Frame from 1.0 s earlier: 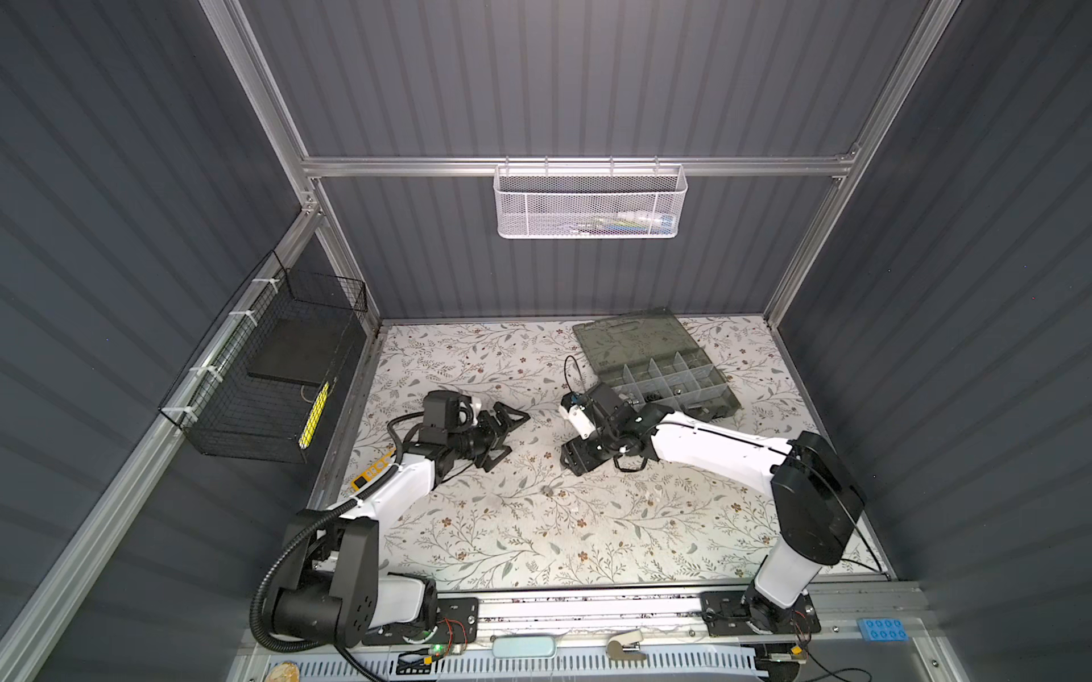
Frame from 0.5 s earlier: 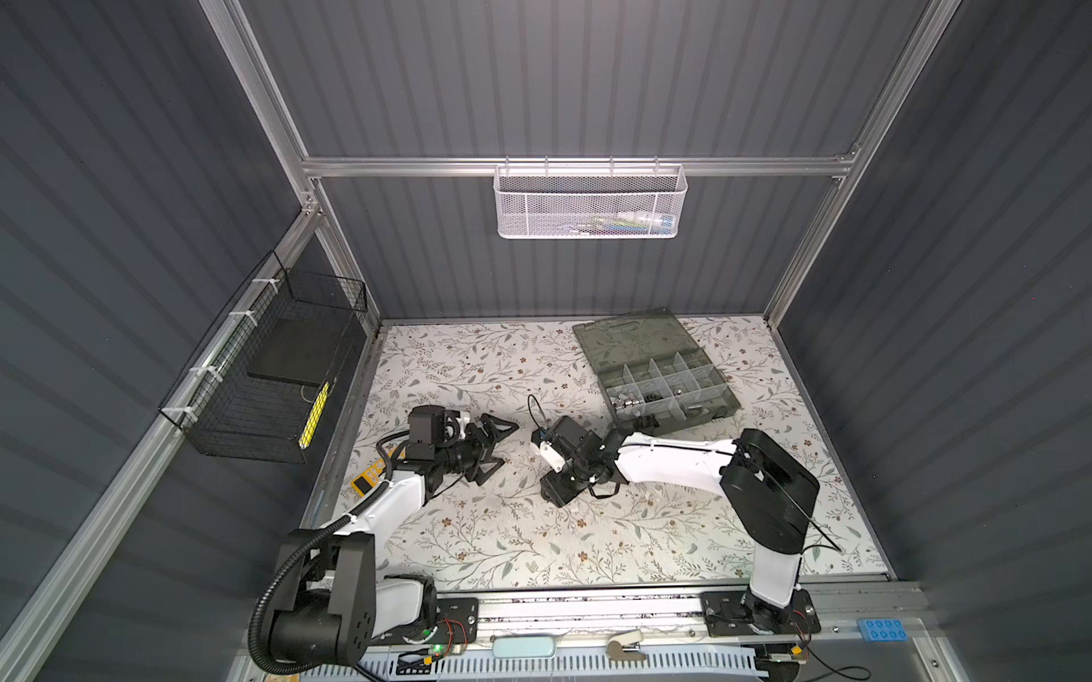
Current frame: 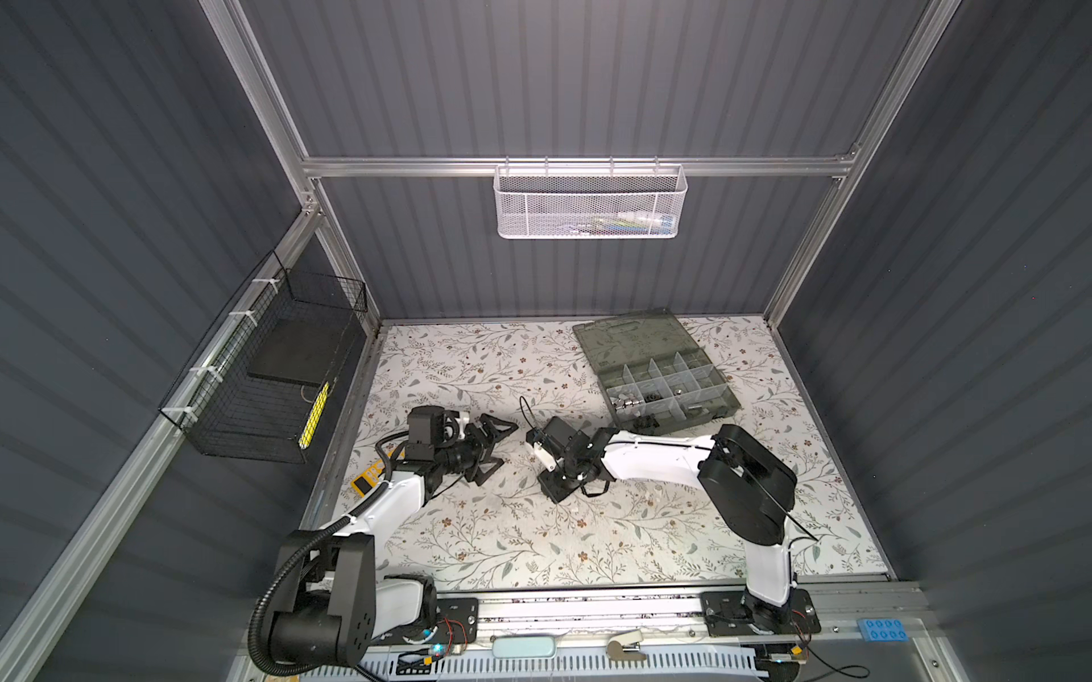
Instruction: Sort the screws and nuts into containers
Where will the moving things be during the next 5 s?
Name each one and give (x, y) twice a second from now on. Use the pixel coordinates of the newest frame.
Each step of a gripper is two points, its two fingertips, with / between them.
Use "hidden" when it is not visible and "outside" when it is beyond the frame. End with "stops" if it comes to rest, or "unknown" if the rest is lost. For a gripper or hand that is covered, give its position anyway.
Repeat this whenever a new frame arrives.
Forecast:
robot's left gripper: (503, 460)/(516, 427) (505, 455)/(518, 422) (559, 411)/(578, 386) (608, 398)/(629, 376) (609, 400)/(630, 378) (581, 399)/(608, 383) (468, 384)/(508, 378) (403, 419)/(443, 407) (408, 421)/(448, 412) stops
robot's right gripper: (542, 493)/(552, 486) (555, 466)/(560, 463) (622, 392)/(627, 393) (676, 382)/(680, 384) (673, 379)/(679, 383) (673, 362)/(697, 379) (719, 385)/(759, 406) (739, 411)/(783, 429) (722, 411)/(767, 421) (718, 396)/(763, 404) (722, 397)/(765, 406)

